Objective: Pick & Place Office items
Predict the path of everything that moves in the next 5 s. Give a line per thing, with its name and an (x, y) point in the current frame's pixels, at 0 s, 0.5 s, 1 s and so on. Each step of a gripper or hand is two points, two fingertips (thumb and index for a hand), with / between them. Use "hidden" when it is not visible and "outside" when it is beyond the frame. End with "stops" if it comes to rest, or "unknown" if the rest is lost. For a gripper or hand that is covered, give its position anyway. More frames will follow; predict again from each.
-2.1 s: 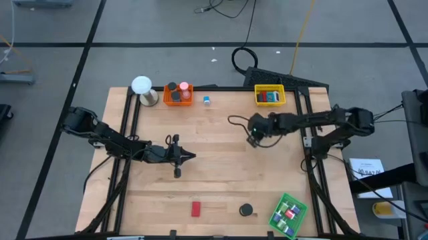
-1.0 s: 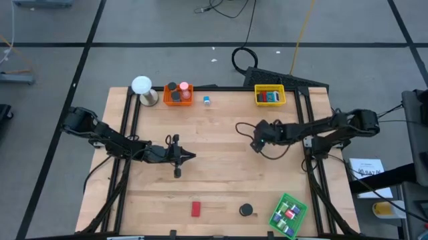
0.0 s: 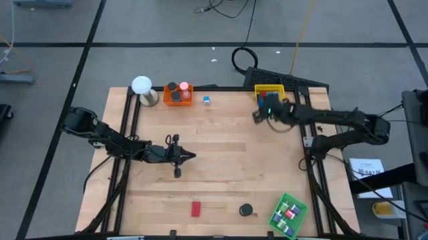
blue block: (262, 102) (265, 91) hidden hidden hidden (272, 95) stops
robot's left gripper: (196, 155)/(196, 156) (196, 155)/(196, 156) (196, 155)/(196, 156) (196, 155)/(196, 156) (197, 154)/(197, 155) (197, 154)/(197, 155) (203, 130)/(203, 130) (200, 103)/(202, 108) (204, 96)/(207, 105) stops
robot's right gripper: (259, 110)/(264, 107) (263, 95)/(269, 95) (264, 93)/(270, 93) (269, 95)/(275, 94) (269, 90)/(277, 90) (259, 101)/(261, 100) (251, 108)/(252, 108) stops

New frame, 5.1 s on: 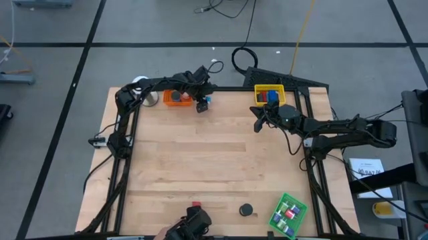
small blue and white bottle: (208, 101) (209, 101) (210, 103) (212, 102) hidden (211, 101) (213, 102) (214, 107) (222, 123) (231, 149) (231, 157)
hand on the left: (176, 237)/(181, 221) (177, 237)/(181, 223) (178, 238)/(182, 226) (185, 237)/(190, 224) (185, 237)/(190, 223) (184, 237)/(189, 221) (184, 237)/(189, 223) (183, 237)/(187, 224) outside outside outside
robot's left gripper: (205, 97)/(206, 105) (205, 100)/(205, 102) (205, 102)/(205, 102) (209, 97)/(211, 103) (212, 96)/(215, 104) (211, 97)/(214, 106) (211, 100)/(212, 105) (208, 98)/(209, 102) (225, 126)/(224, 132) (231, 145)/(230, 151) (231, 153)/(229, 159)

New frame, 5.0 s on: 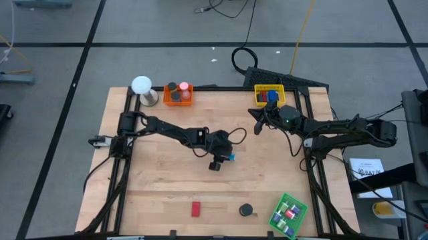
robot's left gripper: (231, 153)/(229, 159) (215, 145)/(213, 153) (196, 144)/(196, 145) (186, 139)/(186, 139) (186, 139)/(187, 139) (186, 139)/(187, 140) stops
robot's right gripper: (248, 110)/(248, 109) (247, 111)/(247, 111) (242, 124)/(242, 123) (230, 145)/(233, 138) (226, 159)/(230, 148) (228, 157)/(229, 152) (260, 175)/(263, 170) (287, 209)/(290, 205) (291, 214)/(296, 208) (288, 207)/(291, 203) (267, 210)/(267, 204)

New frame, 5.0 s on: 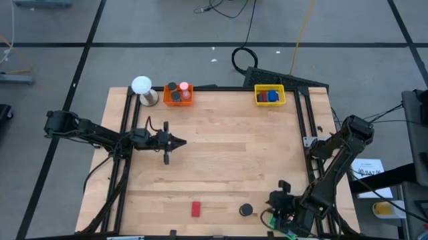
round black-capped container: (246, 210) (246, 210) (246, 210) (237, 191) (214, 144) hidden hidden hidden hidden hidden hidden
robot's left gripper: (187, 142)/(187, 143) (187, 142)/(187, 143) (187, 142)/(187, 143) (186, 140)/(187, 141) (182, 130)/(182, 131) (180, 127)/(181, 128) (180, 127)/(181, 128) (181, 129)/(182, 130) (186, 125)/(187, 126) (197, 118)/(202, 128) (194, 114)/(201, 126)
robot's right gripper: (267, 210)/(267, 204) (254, 219)/(254, 200) (243, 220)/(242, 203) (240, 214)/(240, 204) (211, 150)/(213, 142) (192, 130)/(195, 122) (193, 127)/(195, 121) (193, 127)/(198, 114) (218, 124)/(219, 123) (234, 121)/(234, 121) (235, 122)/(235, 122)

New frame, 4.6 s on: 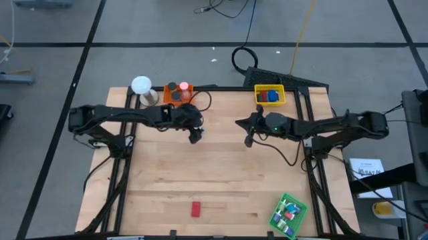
robot's left gripper: (198, 118)/(203, 129) (195, 115)/(202, 127) (193, 113)/(197, 120) (181, 90)/(185, 94) (182, 90)/(187, 94) (183, 91)/(189, 96) (178, 90)/(185, 97) (183, 151)/(183, 153) (192, 190)/(189, 196) (201, 206)/(190, 214) (204, 202)/(197, 207)
robot's right gripper: (235, 121)/(235, 121) (235, 122)/(235, 122) (236, 121)/(236, 121) (236, 121)/(236, 121) (236, 121)/(236, 121) (236, 121)/(236, 121) (236, 122)/(236, 122) (235, 125)/(235, 125) (235, 126)/(235, 126) (235, 126)/(235, 126) (234, 130)/(234, 130)

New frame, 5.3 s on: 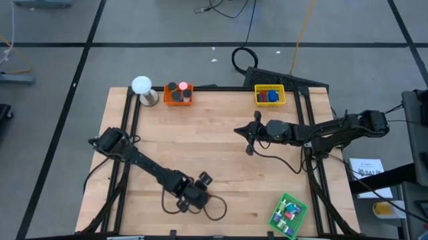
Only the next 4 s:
robot's left gripper: (205, 192)/(201, 196) (204, 185)/(199, 194) (206, 177)/(201, 189) (207, 176)/(202, 187) (206, 178)/(202, 184) (232, 157)/(231, 164) (241, 128)/(242, 134) (247, 124)/(248, 131) (235, 124)/(235, 130)
robot's right gripper: (234, 130)/(234, 130) (234, 130)/(234, 130) (234, 130)/(234, 130) (234, 130)/(234, 130) (234, 131)/(234, 131) (249, 126)/(249, 126) (260, 122)/(260, 122) stops

